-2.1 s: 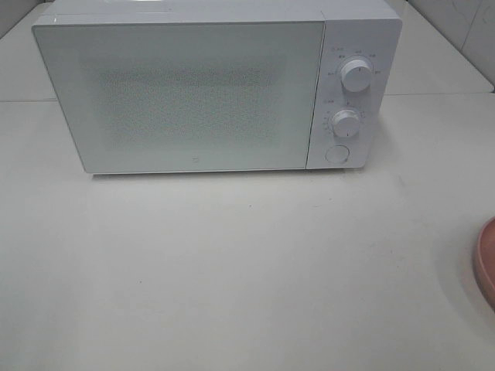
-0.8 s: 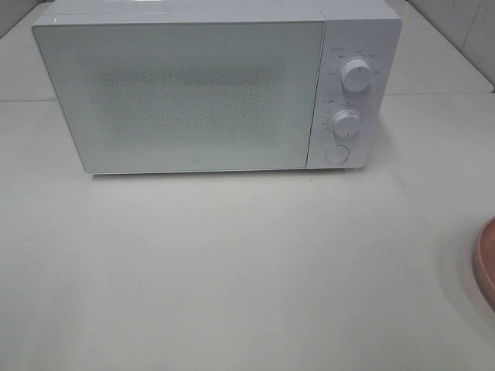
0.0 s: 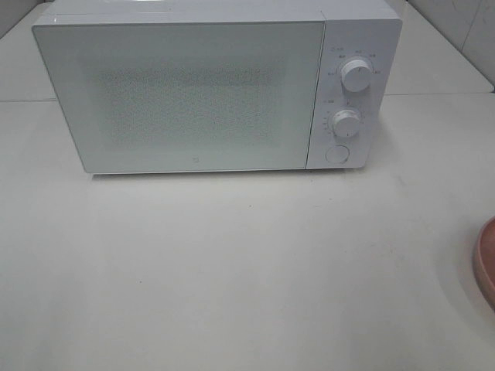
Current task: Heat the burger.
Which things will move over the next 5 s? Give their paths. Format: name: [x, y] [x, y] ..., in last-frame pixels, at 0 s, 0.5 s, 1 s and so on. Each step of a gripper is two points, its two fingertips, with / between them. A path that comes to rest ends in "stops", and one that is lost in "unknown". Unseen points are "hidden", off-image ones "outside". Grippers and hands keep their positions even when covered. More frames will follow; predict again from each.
black robot gripper: outside outside [491, 120]/[493, 120] [465, 129]/[471, 129] [437, 149]/[444, 149] [404, 163]/[410, 163] [380, 166]/[386, 166] [379, 173]/[383, 175] [380, 178]/[383, 182] [368, 172]/[370, 177] [358, 173]/[359, 178]

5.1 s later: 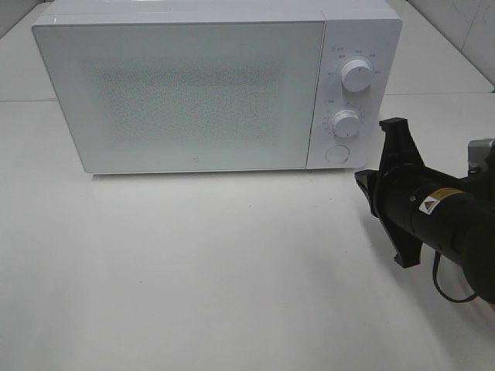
white microwave door: [188, 97] [188, 97] [188, 97] [188, 97] [188, 97] [188, 97] [188, 97] [185, 109] [166, 136] [131, 169] [118, 176]
black robot gripper: [356, 174]/[357, 179] [351, 163]/[353, 168] [344, 157]/[345, 162] [336, 156]/[338, 160] [332, 152]/[334, 157] [332, 149]/[333, 154] [329, 150]/[331, 154] [327, 151]/[329, 155] [328, 151]/[329, 155] [329, 146]/[331, 150] [324, 146]/[326, 151]

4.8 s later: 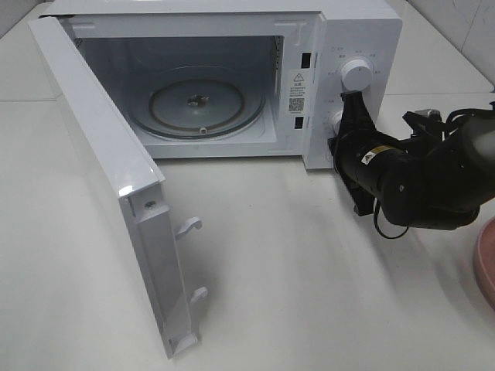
black robot gripper: [329, 141]/[330, 145] [317, 154]/[320, 159] [331, 163]/[340, 168] [348, 182]/[372, 181] [354, 184]/[388, 173] [372, 201]/[405, 190] [373, 227]/[441, 195] [406, 229]/[469, 195] [449, 225]/[493, 195] [454, 253]/[493, 222] [458, 282]/[493, 250]

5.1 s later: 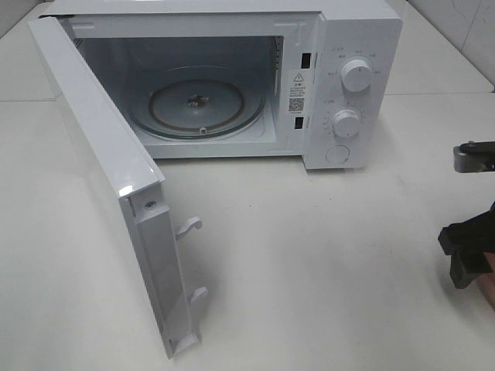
black robot gripper: [459, 288]/[493, 255] [445, 301]/[493, 265] [459, 303]/[492, 278] [478, 300]/[488, 292] [484, 297]/[491, 288] [493, 290]/[493, 281] [493, 280]/[493, 272] [493, 271]/[493, 262] [493, 262]/[493, 254] [493, 257]/[493, 249] [493, 256]/[493, 246]

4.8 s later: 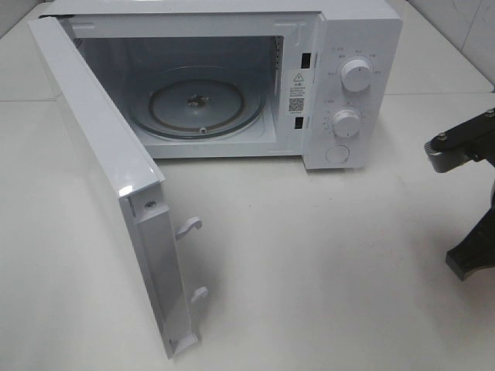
pink plate: hidden [493, 207] [493, 210] [476, 204] [438, 194] [389, 175] [348, 156] [308, 156] [285, 161] [261, 167] [234, 162]
burger: hidden hidden hidden [490, 169] [447, 156] [389, 138] [339, 118] [294, 120] [271, 126] [248, 133] [221, 132]
black robot gripper: [493, 256]/[493, 247] [493, 257]/[493, 246] [489, 260]/[492, 248] [476, 253]/[478, 241] [454, 240]/[452, 228] [420, 217]/[417, 205] [390, 195]/[387, 182] [357, 190]/[353, 177] [337, 191]/[334, 178] [317, 191]/[314, 179] [288, 183]/[286, 171]

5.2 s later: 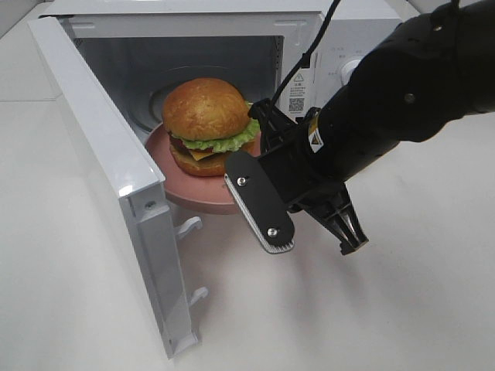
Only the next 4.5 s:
pink plate: [221, 156] [203, 145] [196, 133] [198, 127] [201, 121] [198, 109] [204, 100] [208, 101] stops
burger: [209, 128] [192, 117] [186, 108] [189, 104] [194, 98] [190, 87] [198, 76] [202, 76] stops
black robot gripper: [273, 175]/[271, 163] [253, 160]/[251, 149] [243, 146]/[241, 136] [242, 140]/[239, 130] [238, 137]/[235, 127] [226, 128]/[224, 118] [225, 121]/[224, 111] [226, 122]/[225, 105] [222, 124]/[221, 95] [214, 132]/[214, 87]

